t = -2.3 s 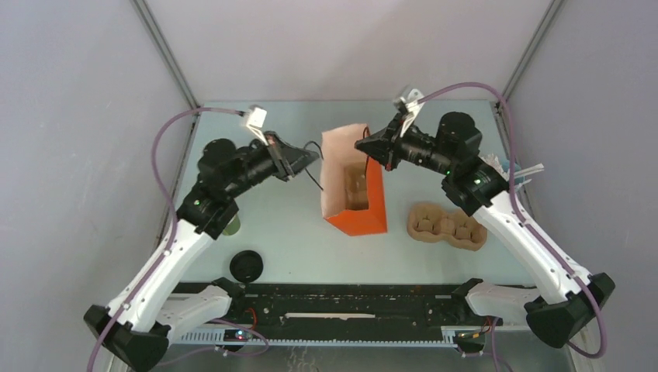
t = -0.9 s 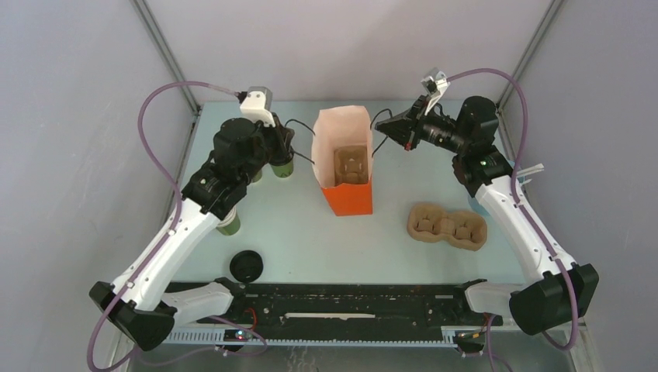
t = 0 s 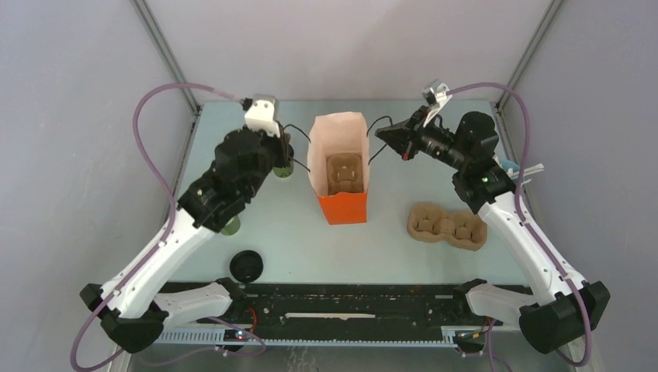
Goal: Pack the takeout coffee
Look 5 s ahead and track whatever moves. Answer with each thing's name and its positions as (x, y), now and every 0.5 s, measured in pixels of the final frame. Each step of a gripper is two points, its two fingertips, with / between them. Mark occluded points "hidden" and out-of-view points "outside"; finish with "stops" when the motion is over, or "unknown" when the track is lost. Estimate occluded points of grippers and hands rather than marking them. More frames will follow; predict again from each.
orange paper bag: (339, 168) (346, 182) (350, 186) (354, 186) (358, 186) (354, 183) (345, 183) stops
brown pulp cup carrier: (344, 177) (344, 193) (347, 196) (350, 196) (354, 196) hidden (344, 191) stops
robot's left gripper: (288, 134)/(288, 134) (302, 146)/(302, 146) (324, 157)/(324, 157) (326, 163)/(326, 163) (330, 158)/(330, 158) (343, 145)/(343, 145) (304, 160)/(334, 157) (220, 181)/(248, 176) (240, 175)/(273, 166) (261, 143)/(292, 141) (264, 143)/(292, 142)
robot's right gripper: (377, 131)/(377, 131) (382, 136)/(382, 136) (386, 143)/(387, 143) (391, 137)/(391, 137) (383, 112)/(383, 112) (382, 109)/(382, 109) (388, 107)/(411, 113) (349, 198)/(376, 184) (369, 166)/(400, 161) (395, 163)/(422, 160) (395, 166)/(421, 164)

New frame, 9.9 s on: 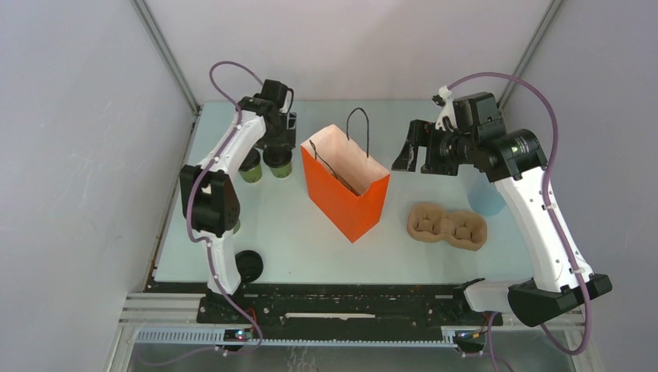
brown pulp cup carrier: (344, 191) (344, 191) (344, 191) (344, 191) (344, 191) (344, 191) (344, 191) (344, 191) (344, 183) (344, 174) (345, 175)
green coffee cup with black lid: (278, 160) (280, 165) (279, 166) (278, 166) (278, 166) (270, 169) (261, 172) (251, 175) (246, 160) (254, 145) (323, 172)
robot's left gripper: (267, 148)/(289, 149) (267, 152)/(293, 153) (265, 157)/(291, 158) (264, 156)/(291, 157) (265, 157)/(289, 158) (265, 157)/(288, 158) (249, 160)/(274, 160) (228, 178)/(255, 177) (216, 179)/(244, 176) (223, 147)/(249, 147) (296, 165)/(321, 180)
robot's right gripper: (395, 166)/(422, 169) (397, 165)/(423, 168) (398, 165)/(424, 169) (398, 166)/(424, 170) (397, 167)/(422, 170) (400, 168)/(428, 178) (368, 178)/(394, 196) (374, 171)/(390, 186) (383, 172)/(383, 172) (375, 137)/(375, 137) (366, 135)/(366, 135)

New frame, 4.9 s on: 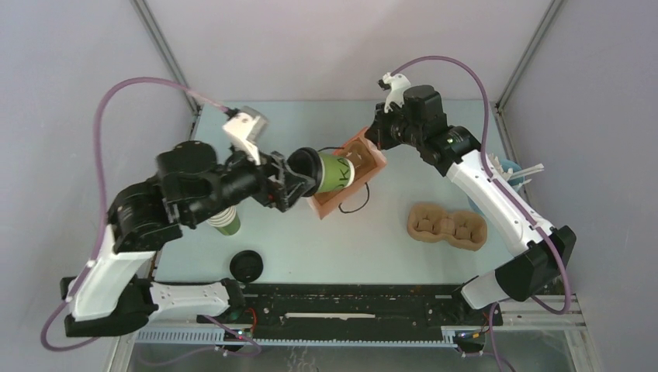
orange paper bag: (344, 174) (349, 181) (353, 181) (356, 182) (355, 184) (353, 187) (352, 185) (352, 183) (350, 185) (348, 188) (342, 187)
brown pulp cup carrier: (344, 174) (349, 182) (351, 185) (354, 184) hidden hidden (347, 194) hidden hidden hidden hidden
green coffee cup with black lid: (321, 172) (341, 173) (354, 163) (354, 161) hidden hidden hidden hidden hidden hidden hidden
robot's left gripper: (290, 164)/(315, 179) (316, 163)/(341, 181) (329, 157)/(355, 177) (319, 149)/(345, 170) (342, 152)/(368, 171) (345, 166)/(368, 185) (338, 170)/(362, 187) (332, 180)/(354, 199) (330, 184)/(351, 203) (329, 190)/(349, 208) (320, 188)/(340, 206)

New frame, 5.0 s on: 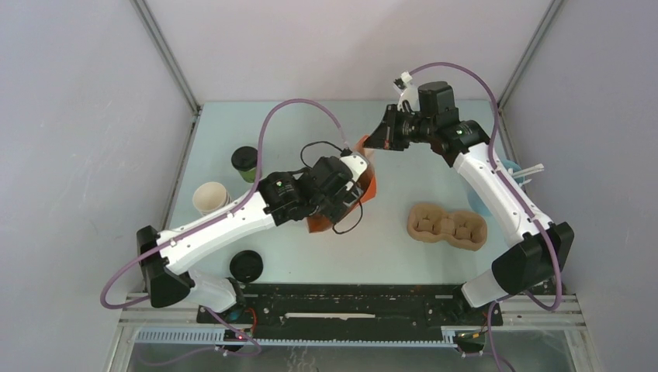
robot's right gripper: (365, 143)/(365, 143) (363, 144)/(363, 144) (361, 148)/(361, 148) (362, 148)/(362, 148) (360, 153)/(360, 153) (361, 153)/(361, 153) (366, 156)/(366, 156) (365, 161)/(365, 161) (365, 155)/(365, 155) (364, 153)/(364, 153) (359, 147)/(359, 147)

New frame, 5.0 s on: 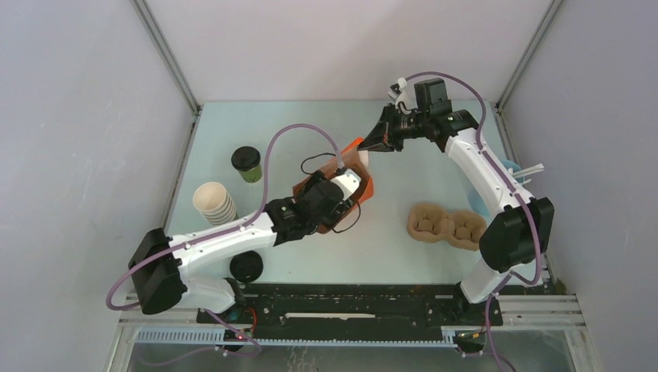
green coffee cup with black lid: hidden hidden hidden hidden hidden (314, 211) (314, 210) (316, 204) (328, 197) hidden hidden
robot's left gripper: (313, 192)/(331, 208) (310, 192)/(329, 206) (309, 190)/(329, 206) (303, 191)/(327, 211) (303, 192)/(328, 211) (307, 189)/(332, 206) (312, 185)/(339, 203) (306, 154)/(337, 171) (236, 141)/(272, 137) (238, 149)/(267, 142) (232, 153)/(260, 148)
robot's right gripper: (360, 147)/(360, 147) (356, 145)/(356, 145) (355, 145)/(355, 145) (354, 144)/(354, 144) (352, 150)/(352, 150) (354, 153)/(354, 153) (355, 154)/(355, 154) (364, 150)/(366, 150) (361, 138)/(385, 137) (395, 153)/(421, 153) (398, 160)/(422, 160)

